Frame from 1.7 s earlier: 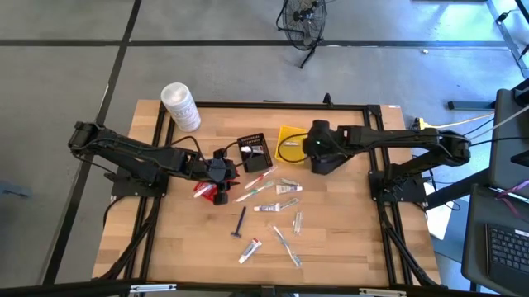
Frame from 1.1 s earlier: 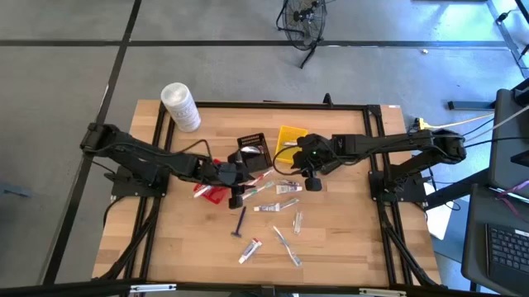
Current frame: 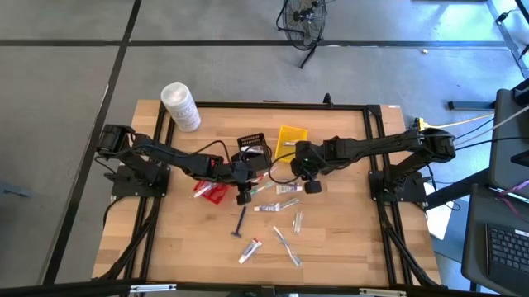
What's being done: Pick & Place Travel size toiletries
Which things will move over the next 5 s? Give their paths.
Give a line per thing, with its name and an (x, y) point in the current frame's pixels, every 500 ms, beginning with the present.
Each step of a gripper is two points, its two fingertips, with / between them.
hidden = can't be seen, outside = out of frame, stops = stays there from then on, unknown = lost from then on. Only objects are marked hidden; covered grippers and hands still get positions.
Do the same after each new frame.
green and white toothbrush: (255, 191) (254, 192) (254, 192) (254, 192) (254, 192) (254, 192) (253, 191) (251, 189) (237, 187) (217, 188) (209, 185)
robot's left gripper: (257, 178)/(258, 184) (257, 177)/(258, 182) (259, 184)/(260, 189) (261, 183)/(263, 190) (260, 182)/(262, 189) (260, 186)/(261, 193) (262, 188)/(262, 192) (260, 188)/(260, 188) (250, 179)/(250, 179) (228, 176)/(228, 176) (218, 180)/(218, 180)

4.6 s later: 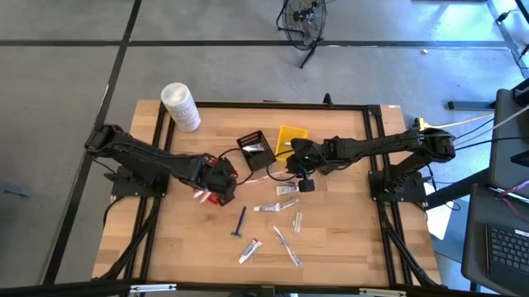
robot's left gripper: (224, 179)/(224, 179) (219, 178)/(219, 178) (218, 177)/(218, 177) (217, 178)/(217, 178) (216, 182)/(217, 184) (218, 177)/(220, 182) (242, 184)/(244, 189) (261, 199)/(262, 206) (259, 205)/(260, 213) (260, 207)/(260, 211) (260, 189)/(260, 193)

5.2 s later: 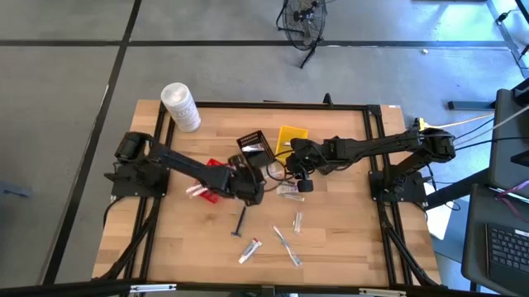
yellow basket: (291, 144) (291, 144) (291, 144) (291, 144) (291, 144) (291, 144) (291, 144) (292, 137) (293, 133) stops
robot's left gripper: (254, 174)/(255, 177) (251, 156)/(253, 161) (246, 143)/(248, 149) stops
robot's right gripper: (286, 173)/(285, 167) (286, 172)/(285, 168) (288, 175)/(287, 169) (296, 197)/(295, 192) (299, 206)/(298, 197) (298, 202)/(298, 198) (295, 185)/(293, 182) (298, 150)/(297, 148) (301, 135)/(301, 133) (297, 136)/(297, 131) (292, 154)/(291, 147)

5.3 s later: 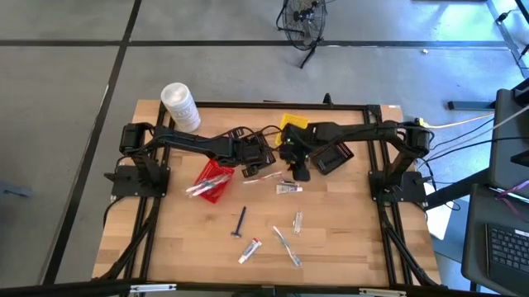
dark blue razor: (240, 223) (240, 223) (240, 223) (240, 223) (240, 223) (238, 221) hidden hidden hidden hidden (266, 189)
robot's left gripper: (249, 146)/(251, 151) (249, 146)/(251, 151) (251, 150)/(253, 156) (251, 193)/(254, 198) (241, 215)/(246, 220) (239, 217)/(243, 221) (244, 214)/(245, 215) (253, 207)/(254, 208) (257, 204)/(258, 206) (260, 195)/(260, 197) (269, 183)/(269, 185)
robot's right gripper: (288, 171)/(287, 165) (287, 184)/(286, 179) (288, 196)/(286, 188) (289, 201)/(287, 191) (287, 205)/(284, 198) (283, 204)/(281, 199) (272, 204)/(268, 196) (265, 205)/(262, 199) (273, 194)/(271, 187) (309, 172)/(307, 166) (290, 176)/(289, 170)

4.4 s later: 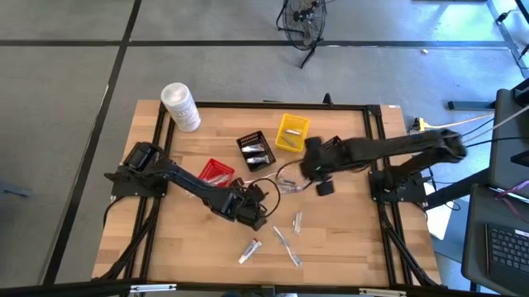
dark blue razor: hidden (264, 190) (270, 187) (274, 185) (274, 185) (274, 185) (275, 185) (282, 182) (310, 167) (329, 159) (332, 157)
robot's left gripper: (258, 199)/(259, 200) (265, 189)/(266, 190) (274, 179)/(274, 181) (274, 184)/(275, 186) (274, 183)/(275, 184) stops
robot's right gripper: (306, 172)/(305, 165) (293, 170)/(292, 164) (282, 182)/(280, 173) (279, 185)/(277, 176) (279, 187)/(277, 179) (278, 188)/(276, 182) (277, 185)/(277, 184) (279, 184)/(279, 182) (301, 171)/(300, 169) (332, 150)/(332, 149) (330, 156)/(330, 154)

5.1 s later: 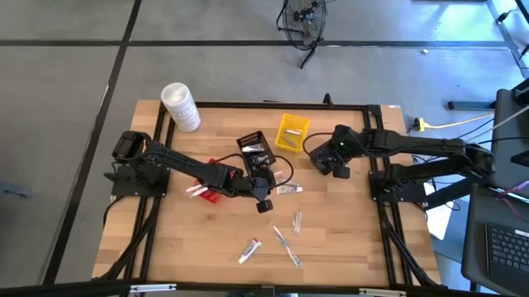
green and white toothbrush: (206, 185) (206, 185) (206, 185) (206, 185) (206, 185) (206, 185) (202, 184) (194, 180) hidden hidden (190, 179)
wrapped white toothbrush: (208, 186) (208, 186) (208, 186) (208, 186) (208, 186) (208, 186) (208, 186) hidden hidden (193, 179) (193, 179)
red basket: (213, 181) (213, 181) (213, 181) (213, 181) (213, 181) (213, 181) (209, 179) (199, 176) (195, 174) stops
blue and white toothbrush: (287, 246) (287, 246) (287, 246) (287, 246) (287, 246) (284, 238) (279, 229) hidden hidden hidden hidden
robot's left gripper: (274, 180)/(275, 183) (274, 180)/(275, 183) (270, 183)/(272, 186) (277, 213)/(276, 217) (280, 227)/(276, 235) (277, 225)/(275, 229) (254, 217)/(254, 219) (194, 192)/(195, 193) (193, 189)/(194, 190) (185, 194)/(186, 194) (184, 186)/(186, 187)
robot's right gripper: (328, 156)/(328, 153) (329, 146)/(331, 137) (305, 158)/(305, 149) (292, 160)/(291, 154) (289, 161)/(289, 153) stops

